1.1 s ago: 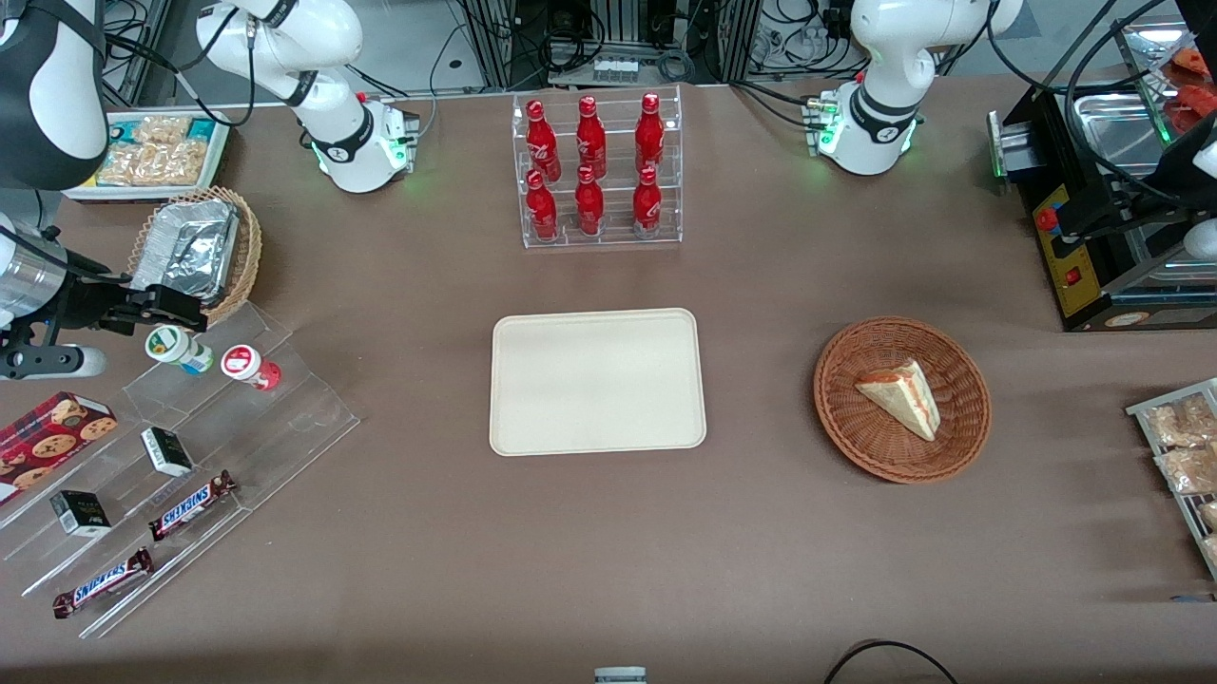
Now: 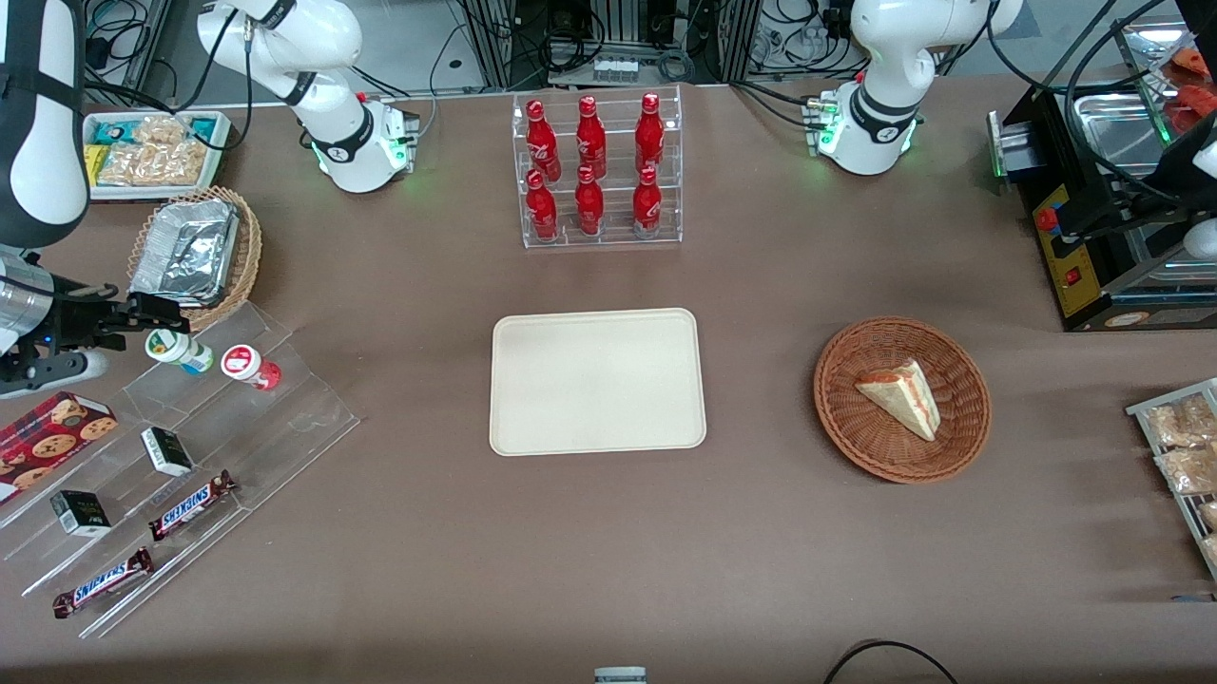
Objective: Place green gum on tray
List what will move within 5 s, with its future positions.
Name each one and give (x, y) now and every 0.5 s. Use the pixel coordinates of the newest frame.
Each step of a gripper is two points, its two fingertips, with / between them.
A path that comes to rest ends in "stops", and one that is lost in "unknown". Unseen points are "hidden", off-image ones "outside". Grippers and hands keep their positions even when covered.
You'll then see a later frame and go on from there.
green and white gum bottle: (179, 348) (179, 348) (179, 348) (179, 348) (179, 348) (179, 348) (179, 348) (185, 342) (266, 336) hidden hidden
gripper: (125, 343)/(184, 328) (136, 352)/(192, 320) (129, 354)/(184, 322) (131, 360)/(185, 329) (134, 361)/(188, 330) (142, 359)/(186, 334) (151, 357)/(184, 338) (144, 352)/(178, 329) (228, 340)/(265, 319) (366, 328)/(405, 315) (495, 340)/(530, 334)

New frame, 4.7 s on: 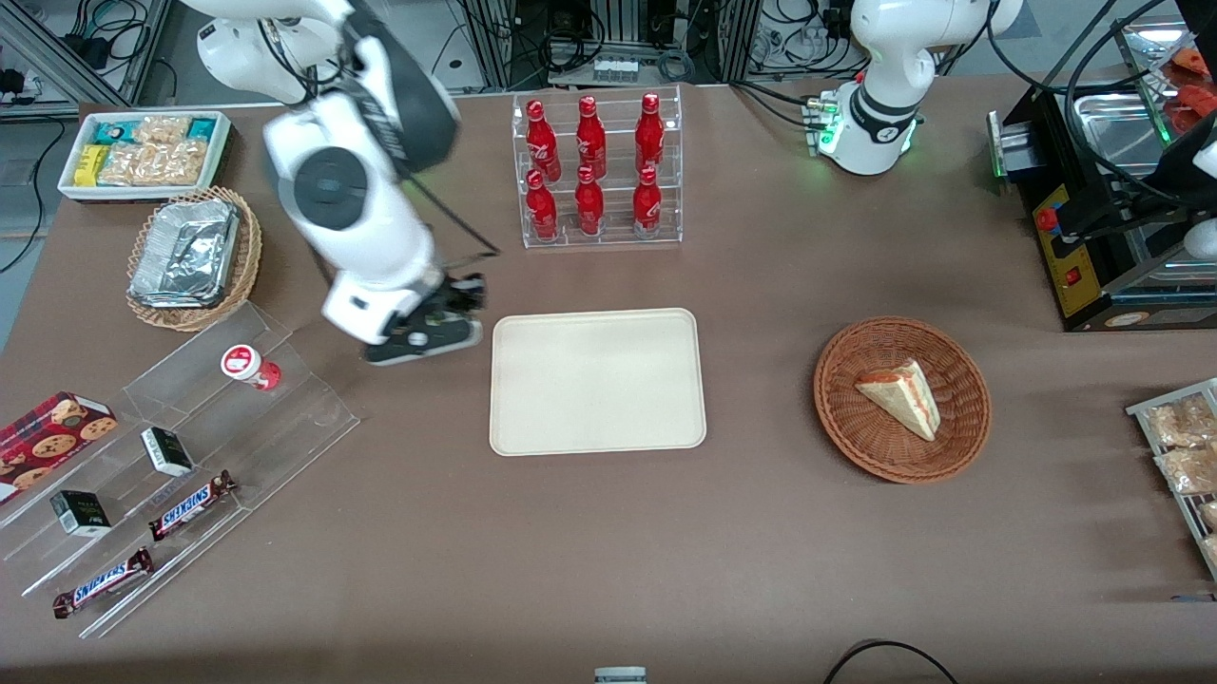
gripper: (431, 327)/(469, 318) (529, 348)/(563, 344) (569, 351)/(601, 349) (584, 354)/(614, 353) (579, 354)/(618, 353) (546, 351)/(599, 352) (438, 313)/(499, 317) (272, 297)/(336, 297) (197, 291)/(261, 290) (159, 292)/(222, 293) (133, 294)/(201, 293)

